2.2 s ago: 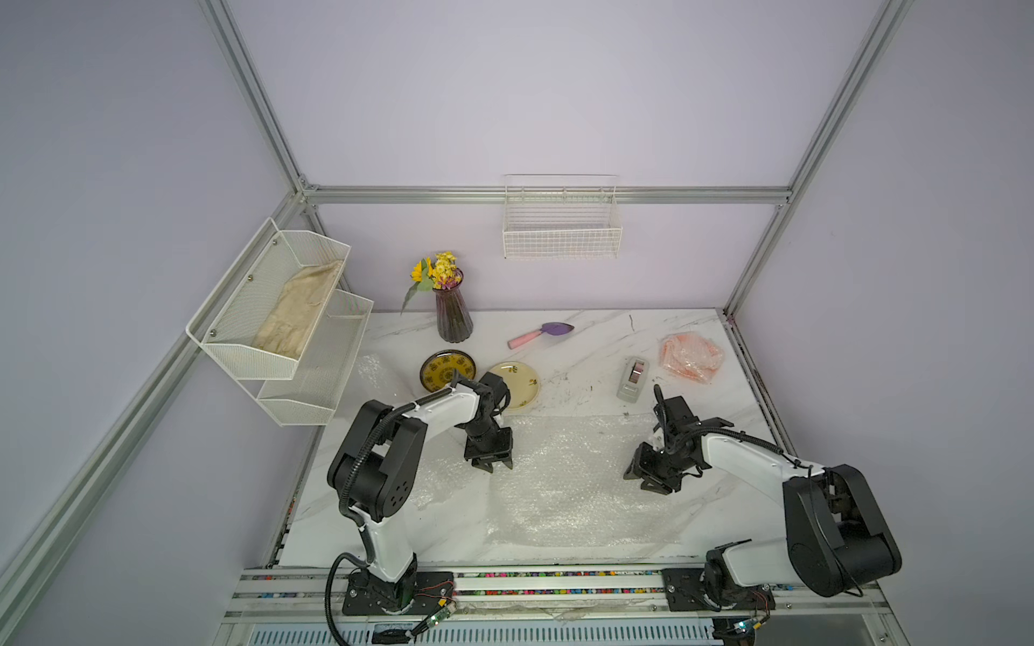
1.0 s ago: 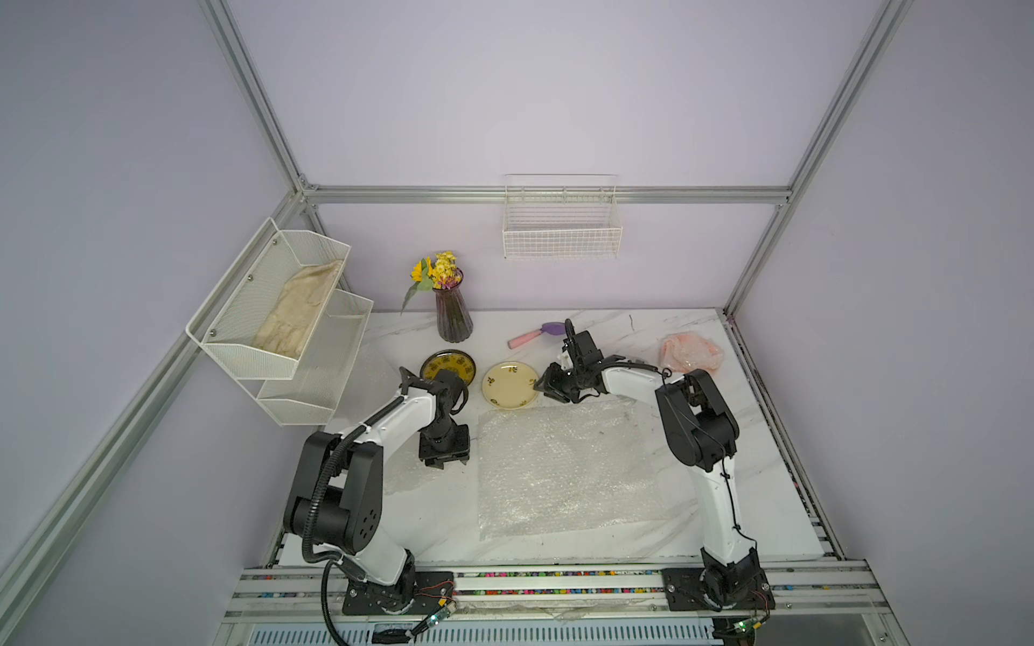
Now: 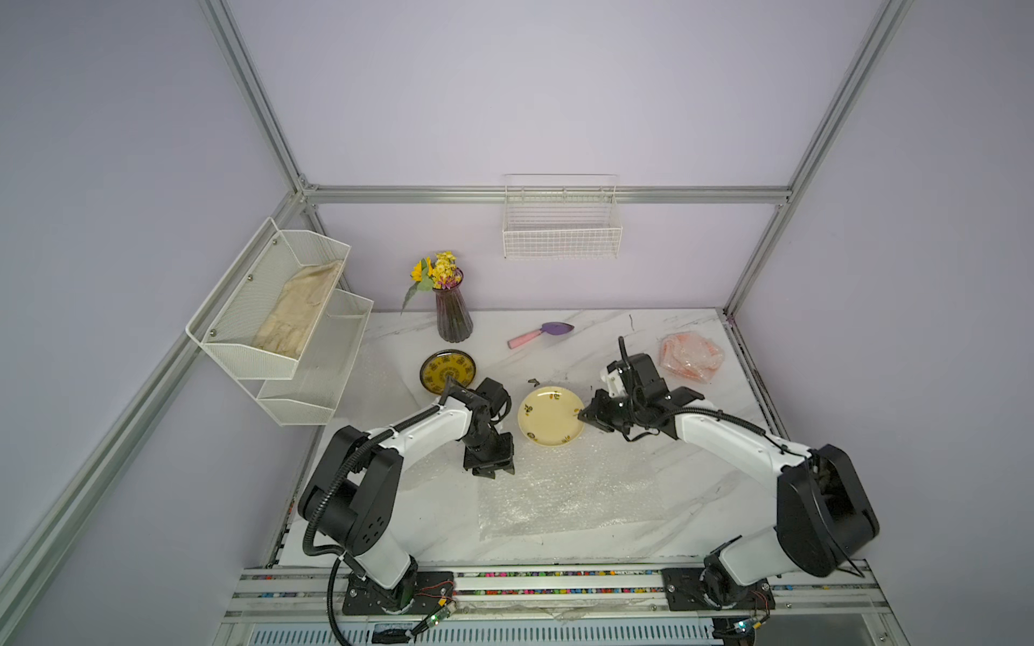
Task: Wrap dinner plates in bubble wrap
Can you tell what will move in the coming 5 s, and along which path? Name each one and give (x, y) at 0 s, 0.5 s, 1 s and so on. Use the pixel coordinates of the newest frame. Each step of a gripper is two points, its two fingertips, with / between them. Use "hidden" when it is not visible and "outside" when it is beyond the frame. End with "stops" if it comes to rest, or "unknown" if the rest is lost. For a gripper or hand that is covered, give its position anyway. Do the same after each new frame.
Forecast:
cream dinner plate: (551, 415) (551, 436) (551, 458) (551, 464) stops
clear bubble wrap sheet: (567, 467) (561, 467) (556, 467) (554, 467) (552, 467) (544, 469) (541, 470) (541, 469) (539, 459) (539, 448) (543, 451)
robot's left gripper: (497, 475)/(513, 471) (498, 483)/(513, 479) (483, 473)/(500, 471) (488, 487)/(502, 484) (475, 512)/(489, 507) (460, 514)/(475, 511) (454, 494)/(470, 490) (456, 509)/(468, 505) (463, 483)/(477, 479) (524, 468)/(537, 468) (548, 488)/(557, 490)
robot's right gripper: (578, 417)/(579, 417) (588, 460)/(589, 460) (590, 449)/(601, 449) (580, 527)/(581, 510) (603, 540)/(601, 528) (586, 520)/(586, 520) (578, 550)/(577, 537) (578, 538)/(578, 538) (581, 506)/(581, 506) (582, 481)/(582, 481) (586, 472)/(586, 472)

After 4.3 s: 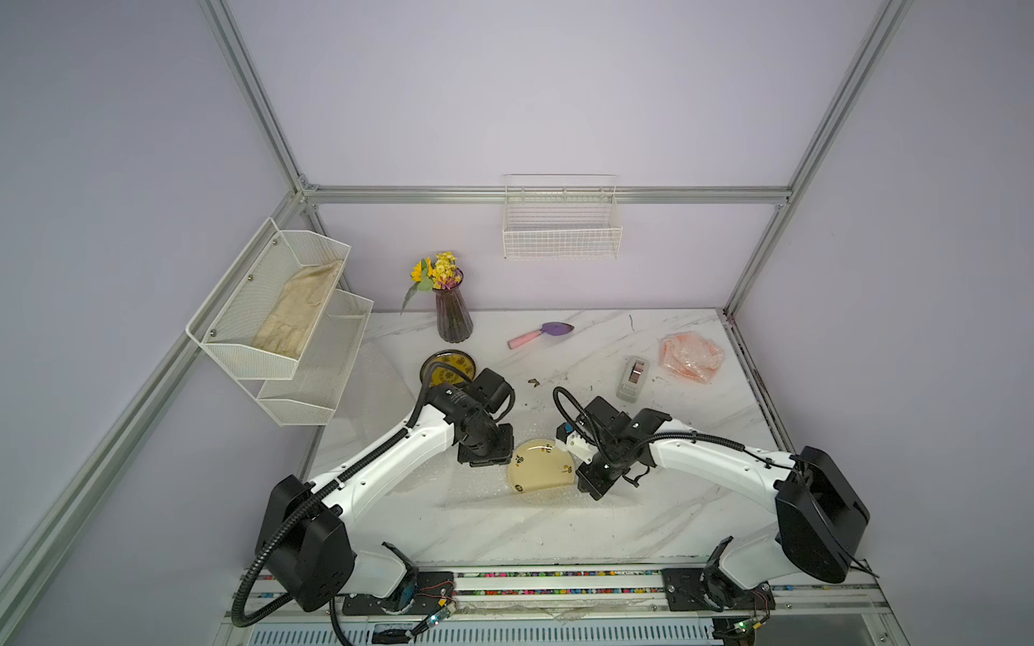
robot's left gripper: (496, 461)/(509, 459) (548, 484)/(558, 485) (544, 485)/(552, 486) (544, 485)/(551, 486) (542, 489)/(548, 490) (542, 489)/(548, 489) (542, 489)/(548, 489) (543, 486)/(544, 486) (545, 481)/(545, 481) (531, 460)/(531, 460) (550, 469)/(550, 469)
robot's right gripper: (580, 489)/(580, 489) (584, 476)/(584, 476) (585, 466)/(588, 466) (576, 472)/(580, 474) (637, 451)/(648, 456) (624, 464)/(637, 472) (630, 462)/(635, 466) (586, 450)/(586, 450) (543, 492)/(543, 492) stops

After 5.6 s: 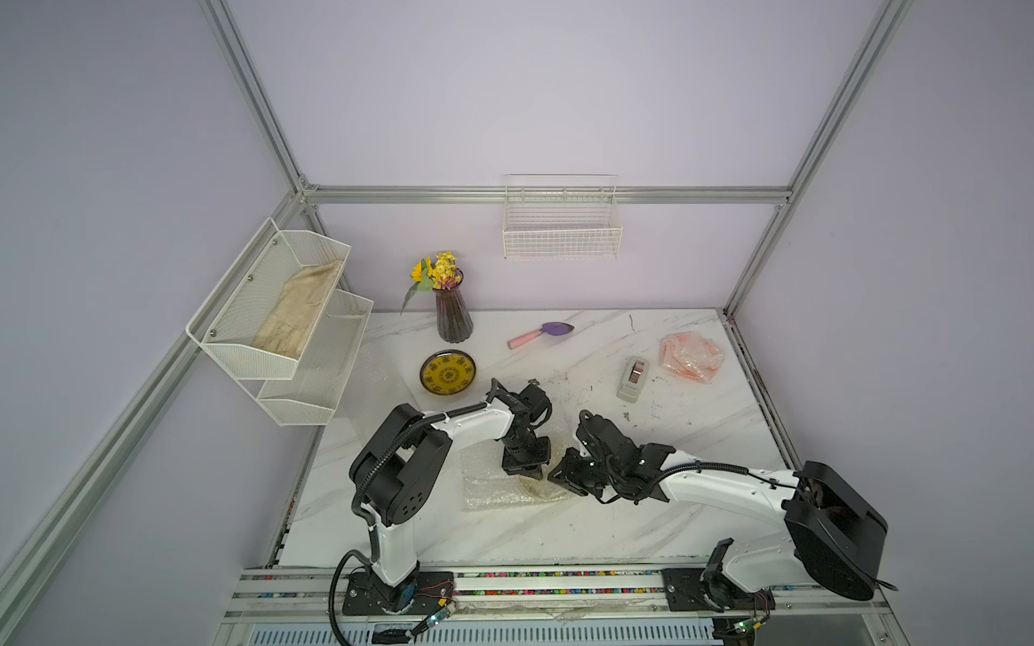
clear bubble wrap sheet: (527, 457) (528, 458) (533, 457) (542, 457) (554, 460) (557, 460) (560, 459) (563, 459) (564, 459) (557, 465) (549, 472)
robot's left gripper: (541, 477)/(541, 477) (538, 472)/(544, 472) (547, 495)/(551, 495) (536, 490)/(539, 490) (534, 478)/(538, 478) (538, 456)/(546, 455) (538, 494)/(538, 494) stops
robot's right gripper: (548, 478)/(553, 480) (557, 487)/(557, 487) (560, 488)/(560, 488) (560, 492)/(560, 492) (554, 501)/(554, 501) (556, 497)/(556, 497) (560, 488)/(564, 491) (606, 473)/(627, 495) (626, 475)/(626, 475) (574, 461)/(574, 461) (545, 491)/(545, 491)

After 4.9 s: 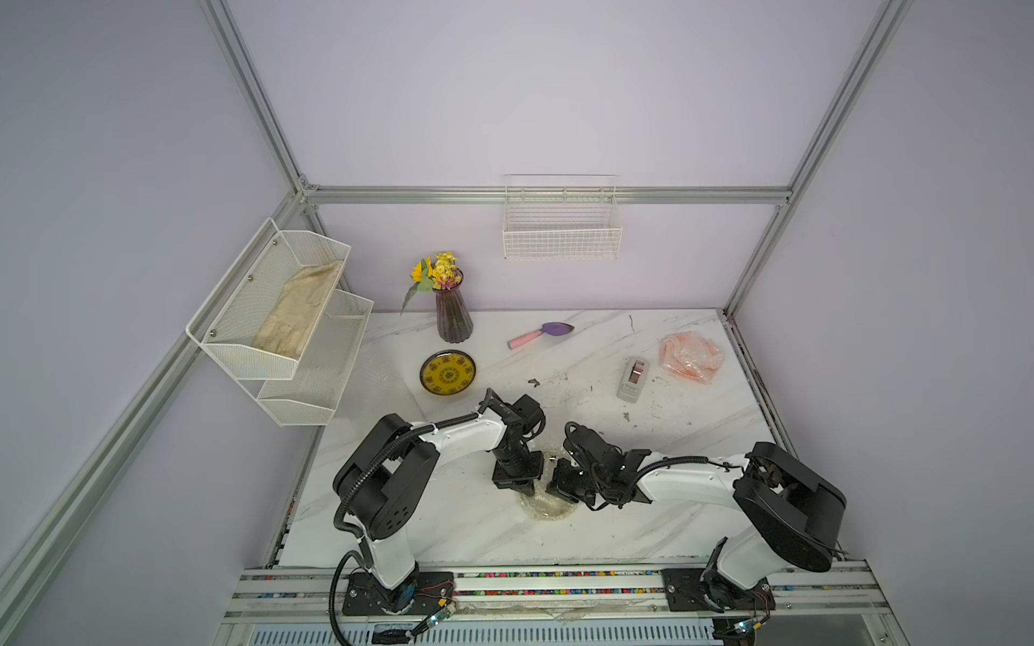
robot's left gripper: (534, 492)/(534, 492) (546, 474)/(549, 474) (544, 489)/(544, 489) (534, 484)/(534, 484) (530, 480)/(531, 480) (530, 471)/(534, 471) (527, 492)/(527, 492) stops
robot's right gripper: (547, 491)/(547, 491) (544, 491)/(544, 491) (561, 469)/(562, 470) (552, 503)/(552, 503) (528, 493)/(528, 493) (528, 496)/(528, 496) (545, 469)/(550, 473) (583, 461)/(600, 477) (592, 430)/(597, 436) (600, 429)/(600, 429) (539, 471)/(539, 471)

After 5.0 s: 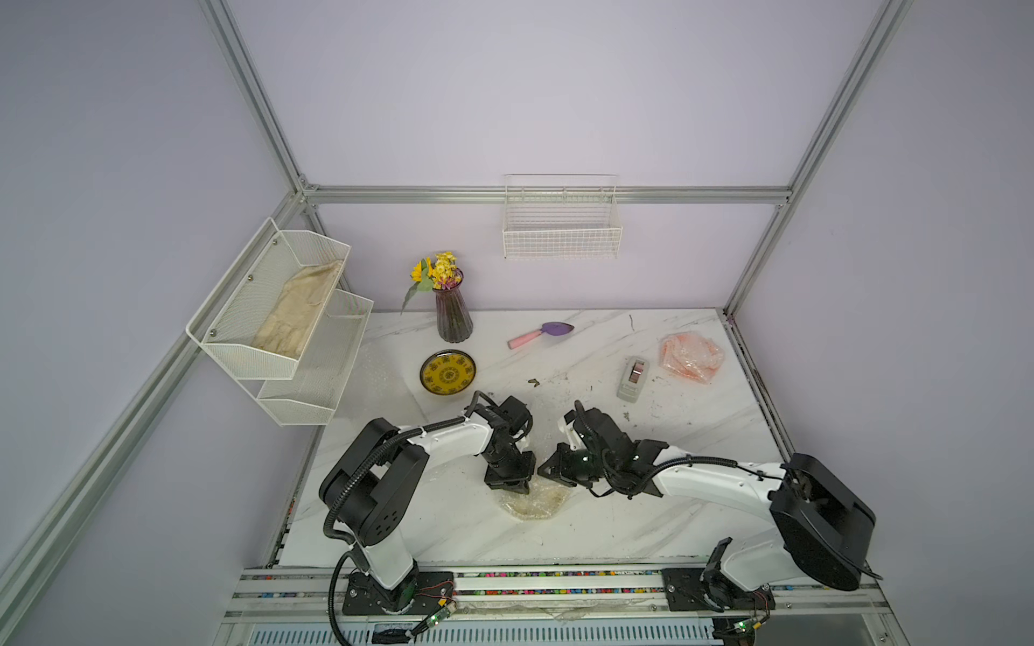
robot's left gripper: (528, 493)/(528, 493) (529, 493)/(529, 493) (531, 472)/(540, 469) (523, 485)/(525, 484) (523, 484)/(523, 484) (490, 460)/(507, 456) (513, 425)/(532, 424) (528, 409)/(528, 409) (531, 462)/(531, 462) (534, 502)/(534, 502) (537, 503)/(537, 503)
robot's right gripper: (539, 471)/(539, 471) (529, 497)/(529, 497) (523, 497)/(529, 500) (527, 498)/(537, 502) (535, 491)/(535, 492) (533, 505)/(533, 505) (532, 505)/(532, 505) (527, 492)/(527, 492) (528, 481)/(528, 481) (536, 482)/(536, 482) (556, 488)/(556, 488)

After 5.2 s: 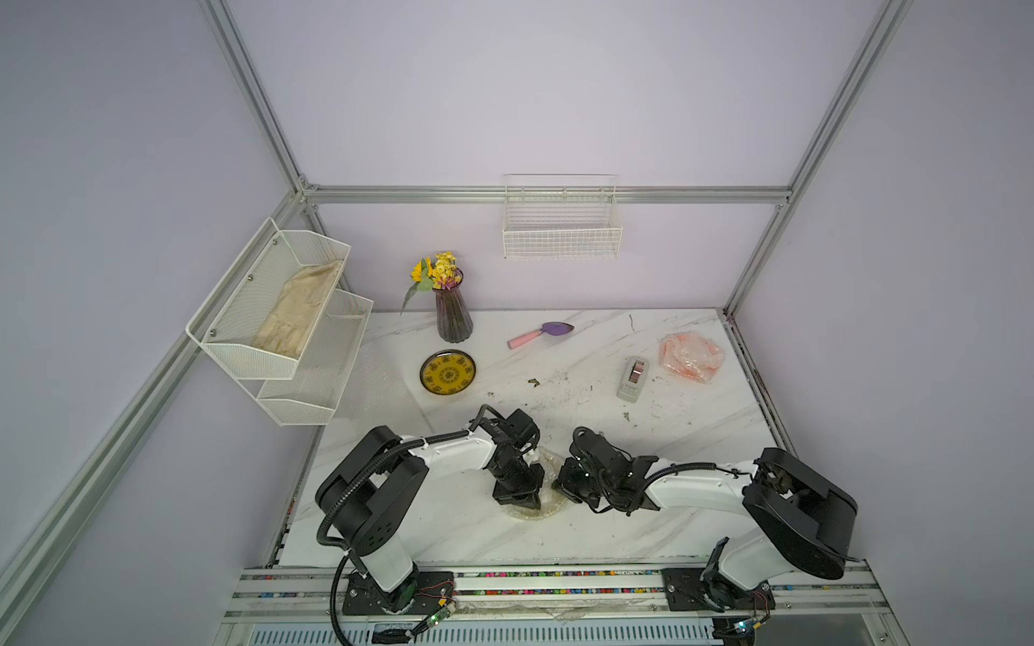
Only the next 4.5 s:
cream dinner plate: (535, 483) (543, 488) (545, 489) (551, 492) stops
clear bubble wrap sheet: (535, 481) (543, 486) (545, 487) (551, 489) stops
robot's left gripper: (539, 509)/(539, 509) (543, 516)/(543, 516) (545, 517)/(545, 517) (550, 519)/(550, 519) (552, 517)/(552, 517) (551, 518)/(551, 518) (551, 518)/(551, 518) (523, 501)/(534, 500) (559, 459)/(559, 459) (546, 507)/(546, 507)
robot's right gripper: (554, 486)/(554, 486) (556, 468)/(569, 475) (569, 481)/(569, 481) (582, 479)/(583, 479) (579, 486)/(579, 486) (594, 487)/(605, 490) (577, 495)/(577, 495) (579, 501)/(579, 501) (579, 498)/(579, 498) (557, 468)/(557, 468)

